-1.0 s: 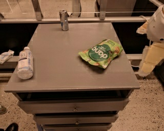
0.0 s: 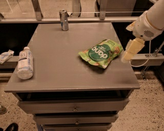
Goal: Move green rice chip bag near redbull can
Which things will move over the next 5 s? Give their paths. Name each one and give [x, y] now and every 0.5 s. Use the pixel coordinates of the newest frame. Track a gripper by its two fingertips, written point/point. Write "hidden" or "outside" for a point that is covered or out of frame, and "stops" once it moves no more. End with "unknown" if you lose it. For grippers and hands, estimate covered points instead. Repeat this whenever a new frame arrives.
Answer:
green rice chip bag: [101, 53] [101, 53] [101, 53] [101, 51] [104, 48] [109, 43] [112, 40] [111, 38] [106, 32] [102, 23] [97, 20]
robot gripper with yellow fingers: [123, 61]/[126, 28] [115, 59]/[120, 31] [110, 58]/[115, 38] [108, 56]/[110, 44] [112, 50]/[113, 43] [119, 41]/[119, 38] [121, 38]/[121, 35] [119, 35]/[119, 33] [114, 29]/[114, 27] [109, 21]/[109, 19] [103, 19]/[103, 17]

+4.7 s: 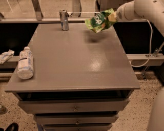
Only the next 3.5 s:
green rice chip bag: [101, 20] [95, 20] [91, 22] [87, 24] [84, 24] [84, 25] [85, 24] [85, 24]
robot gripper with yellow fingers: [108, 18]/[108, 16] [101, 19]/[101, 17] [96, 20]/[96, 18] [92, 22]/[92, 20] [88, 24]/[89, 21] [83, 26]/[86, 20] [80, 27]/[86, 19] [89, 27]/[94, 18]

